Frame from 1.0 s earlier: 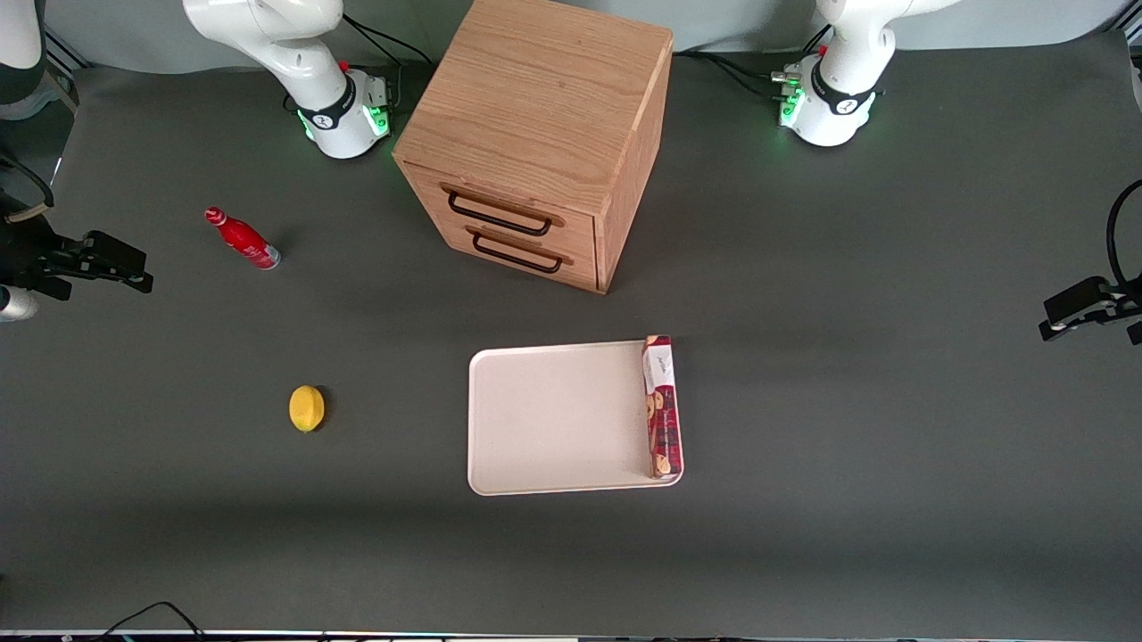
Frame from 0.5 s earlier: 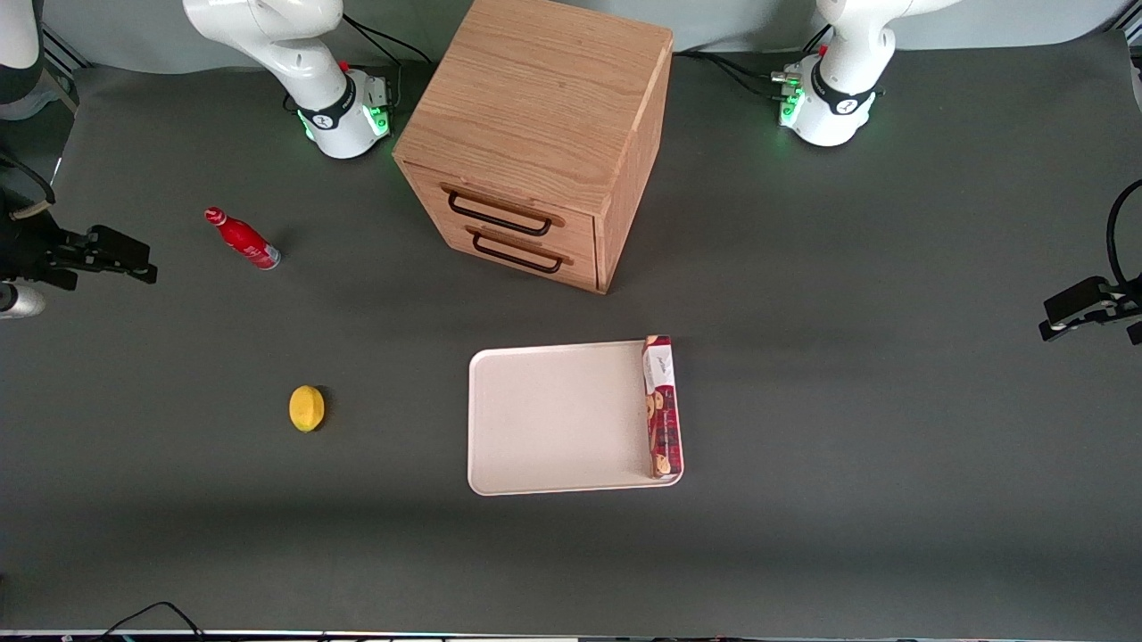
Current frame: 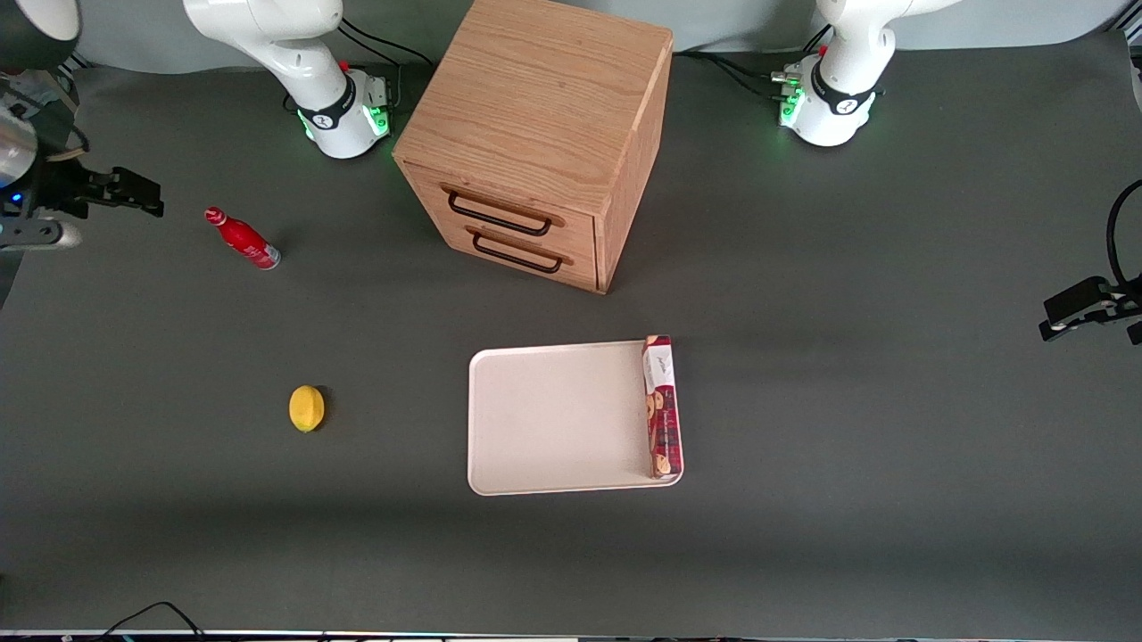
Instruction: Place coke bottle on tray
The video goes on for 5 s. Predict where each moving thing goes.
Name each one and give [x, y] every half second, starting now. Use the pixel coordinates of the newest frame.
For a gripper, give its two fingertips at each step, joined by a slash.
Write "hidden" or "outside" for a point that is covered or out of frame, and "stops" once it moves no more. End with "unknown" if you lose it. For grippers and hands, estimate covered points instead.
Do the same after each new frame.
red coke bottle: [245, 239] [245, 239] [245, 239] [245, 239] [242, 238] [255, 252] [290, 286] [326, 320] [442, 356] [492, 381] [494, 383]
gripper: [93, 212]/[161, 211] [150, 226]/[198, 221] [194, 229]/[238, 223] [204, 225]/[238, 222] [215, 222]/[230, 221] [171, 220]/[188, 218] [91, 216]/[114, 211] [243, 290]/[266, 287] [429, 337]/[449, 341] [479, 365]/[496, 370] [472, 368]/[508, 380]

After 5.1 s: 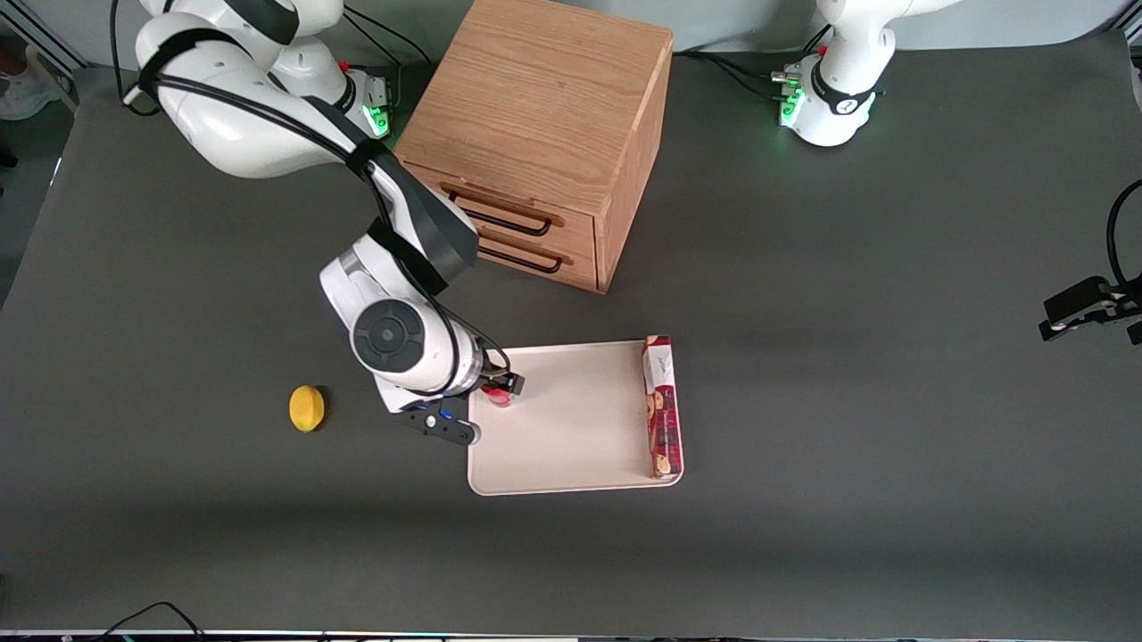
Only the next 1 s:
gripper: [466, 369]/[508, 383] [290, 302]/[360, 313] [96, 216]/[170, 224]

